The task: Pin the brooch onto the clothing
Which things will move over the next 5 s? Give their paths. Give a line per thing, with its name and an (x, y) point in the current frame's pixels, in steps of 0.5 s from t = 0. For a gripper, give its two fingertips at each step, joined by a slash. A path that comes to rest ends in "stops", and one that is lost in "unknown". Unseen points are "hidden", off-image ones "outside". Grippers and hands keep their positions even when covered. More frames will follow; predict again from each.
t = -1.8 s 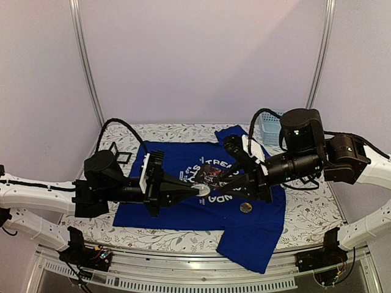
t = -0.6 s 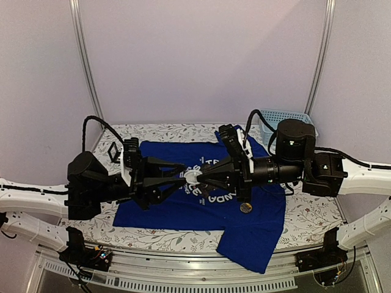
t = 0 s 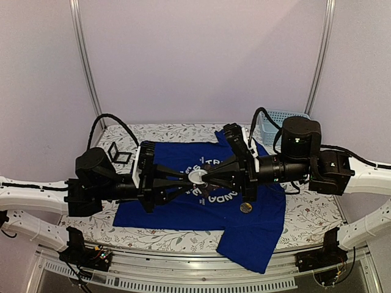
round white brooch: (198, 177) (197, 172) (197, 167) (199, 165) (199, 164) (200, 159) (203, 155) (203, 158) (203, 164) (202, 169) (203, 171)
robot's left gripper: (193, 179)/(193, 185) (195, 163)/(198, 178) (197, 162)/(200, 170) (199, 163)/(199, 165) (198, 162)/(198, 163) (186, 148)/(190, 154) (196, 157)/(202, 171) (200, 158)/(201, 159) (198, 170)/(198, 170) (198, 173)/(198, 174) (199, 175)/(199, 176)
robot's right gripper: (202, 179)/(202, 179) (201, 175)/(201, 174) (200, 171)/(200, 171) (201, 168)/(201, 168) (201, 166)/(201, 166) (205, 159)/(205, 159) (206, 156)/(206, 156) (206, 155)/(206, 155) (209, 175)/(210, 166) (213, 177)/(213, 166) (209, 177)/(210, 171)

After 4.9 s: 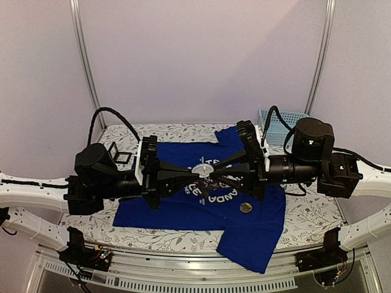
round white brooch: (203, 170) (203, 172) (202, 170) (198, 164) (198, 162) (198, 162) (199, 162) (200, 163) (201, 164) (202, 166) (200, 171)
robot's left gripper: (199, 175)/(199, 175) (199, 177)/(199, 177) (199, 174)/(199, 181) (199, 158)/(203, 172) (198, 157)/(203, 168) (199, 158)/(202, 167) (200, 161)/(200, 162) (198, 158)/(200, 162) (194, 151)/(202, 172) (185, 152)/(188, 167) (194, 168)/(194, 175)
robot's right gripper: (209, 177)/(210, 171) (209, 176)/(210, 171) (209, 174)/(209, 174) (203, 167)/(204, 167) (204, 166)/(204, 166) (203, 166)/(203, 166) (204, 165)/(204, 165) (205, 164)/(205, 164) (209, 160)/(209, 160) (208, 170)/(208, 170) (205, 174)/(205, 174)

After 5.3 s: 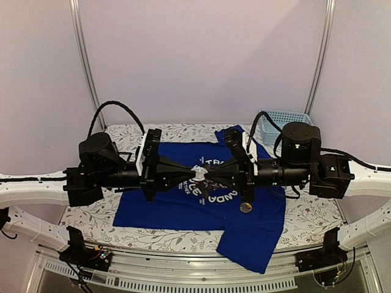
round white brooch: (199, 174) (209, 175) (222, 175) (239, 187) (249, 190) (249, 183) (243, 174) (239, 173) (238, 174) (233, 187) (231, 195)
robot's left gripper: (195, 172)/(195, 172) (196, 174)/(196, 174) (193, 161)/(196, 179) (153, 197)/(162, 200) (134, 210)/(143, 209) (132, 202)/(140, 202) (195, 189)/(207, 199) (215, 199)/(224, 212) (218, 205)/(220, 209) (215, 213)/(215, 213) (215, 212)/(215, 213)
robot's right gripper: (204, 177)/(204, 177) (203, 176)/(204, 173) (207, 170)/(207, 170) (242, 187)/(242, 187) (254, 189)/(254, 189) (253, 184)/(253, 184) (244, 172)/(244, 172) (241, 172)/(241, 172) (239, 173)/(240, 173) (237, 191)/(237, 191) (234, 195)/(234, 195)

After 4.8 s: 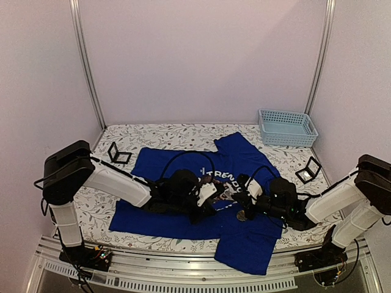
round white brooch: (231, 195) hidden hidden hidden hidden (215, 211) (214, 211) (214, 218) stops
robot's left gripper: (215, 213)/(215, 213) (215, 213)/(215, 213) (215, 213)/(215, 213) (214, 214)/(214, 214) (214, 214)/(214, 215) (211, 214)/(211, 215) (211, 211)/(212, 213) (204, 202)/(209, 212) (199, 217)/(202, 230) (205, 216)/(207, 223) (207, 219)/(207, 219)
robot's right gripper: (233, 195)/(233, 195) (228, 204)/(228, 204) (225, 208)/(225, 208) (222, 214)/(222, 214) (221, 213)/(221, 213) (216, 214)/(216, 214) (216, 212)/(216, 212) (217, 218)/(217, 218) stops

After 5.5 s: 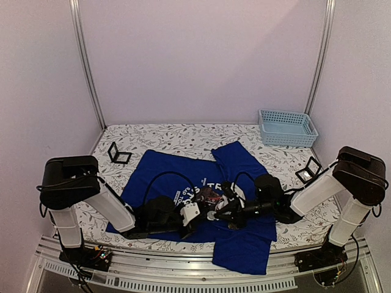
round white brooch: (212, 215) (211, 210) (211, 206) (210, 207) (208, 211) (207, 214) (209, 214) (210, 214) (211, 210) (212, 207) (212, 206)
robot's left gripper: (206, 217)/(206, 217) (206, 212)/(206, 213) (208, 211)/(208, 211) (211, 210)/(211, 211) (200, 201)/(206, 214) (202, 204)/(204, 213) (206, 213)/(206, 215) (208, 213)/(208, 213) (208, 209)/(208, 210) (209, 207)/(209, 207) (209, 206)/(209, 206)
robot's right gripper: (214, 217)/(214, 217) (213, 211)/(213, 211) (213, 208)/(213, 208) (213, 206)/(213, 206) (210, 212)/(211, 212) (211, 216)/(211, 215) (211, 217)/(211, 217) (214, 208)/(216, 202) (218, 220)/(220, 216) (214, 221)/(218, 214) (212, 215)/(213, 214)

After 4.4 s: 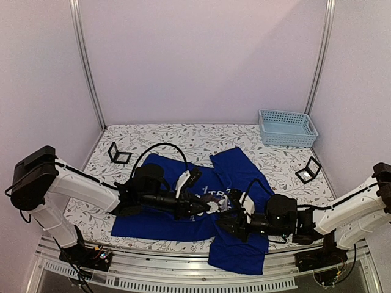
robot's left gripper: (209, 207)/(209, 207) (209, 206)/(209, 206) (209, 204)/(209, 204) (209, 202)/(209, 202) (209, 202)/(210, 202) (213, 201)/(213, 201) (211, 207)/(211, 207) (211, 208)/(211, 208) (210, 208)/(210, 208) (197, 203)/(200, 217) (202, 217)/(204, 223)
robot's right gripper: (215, 222)/(218, 215) (211, 218)/(214, 214) (211, 211)/(211, 211) (213, 209)/(213, 209) (214, 209)/(214, 209) (214, 210)/(216, 207) (225, 208)/(229, 198) (216, 204)/(218, 198) (216, 209)/(216, 209) (214, 209)/(214, 209) (214, 212)/(214, 212)

